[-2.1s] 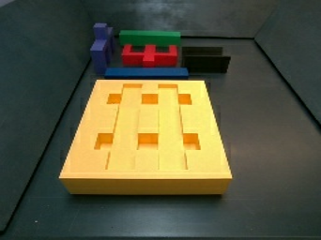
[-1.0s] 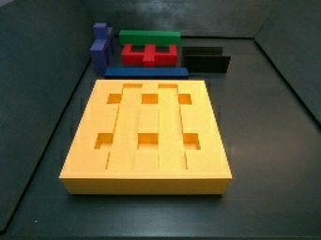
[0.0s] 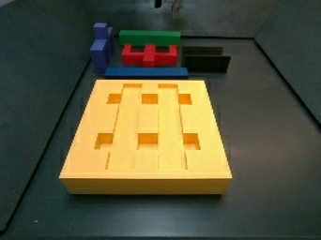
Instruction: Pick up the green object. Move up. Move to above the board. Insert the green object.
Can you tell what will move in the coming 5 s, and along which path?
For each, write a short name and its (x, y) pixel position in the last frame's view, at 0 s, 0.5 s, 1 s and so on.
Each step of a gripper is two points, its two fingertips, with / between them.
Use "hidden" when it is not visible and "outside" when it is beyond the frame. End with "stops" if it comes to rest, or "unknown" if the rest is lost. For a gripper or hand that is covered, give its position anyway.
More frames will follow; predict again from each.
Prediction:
robot gripper: (176, 19)/(158, 8) (171, 24)/(160, 12) (166, 26)/(159, 13) (159, 30)/(155, 17) (153, 35)/(151, 24) (149, 39)/(149, 29) (146, 41)/(146, 31) (147, 39)/(147, 32) stops

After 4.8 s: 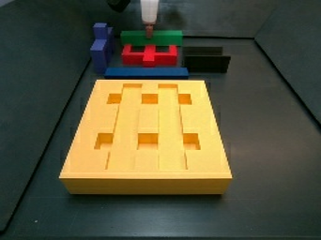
green rectangular bar: (151, 38) hidden hidden hidden hidden hidden hidden hidden hidden (141, 21) (130, 59)

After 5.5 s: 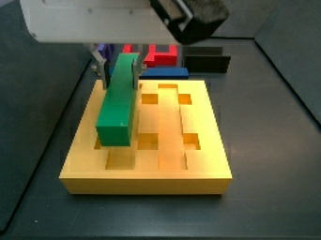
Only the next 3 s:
green rectangular bar: (120, 97) (119, 103) (121, 113) (122, 116) (122, 119) (123, 122) (123, 123)
robot gripper: (135, 89)/(106, 89) (134, 95)/(105, 95) (134, 107)/(107, 106) (135, 109)/(108, 108) (136, 111)/(109, 110) (137, 113)/(110, 113) (137, 116)/(111, 115)

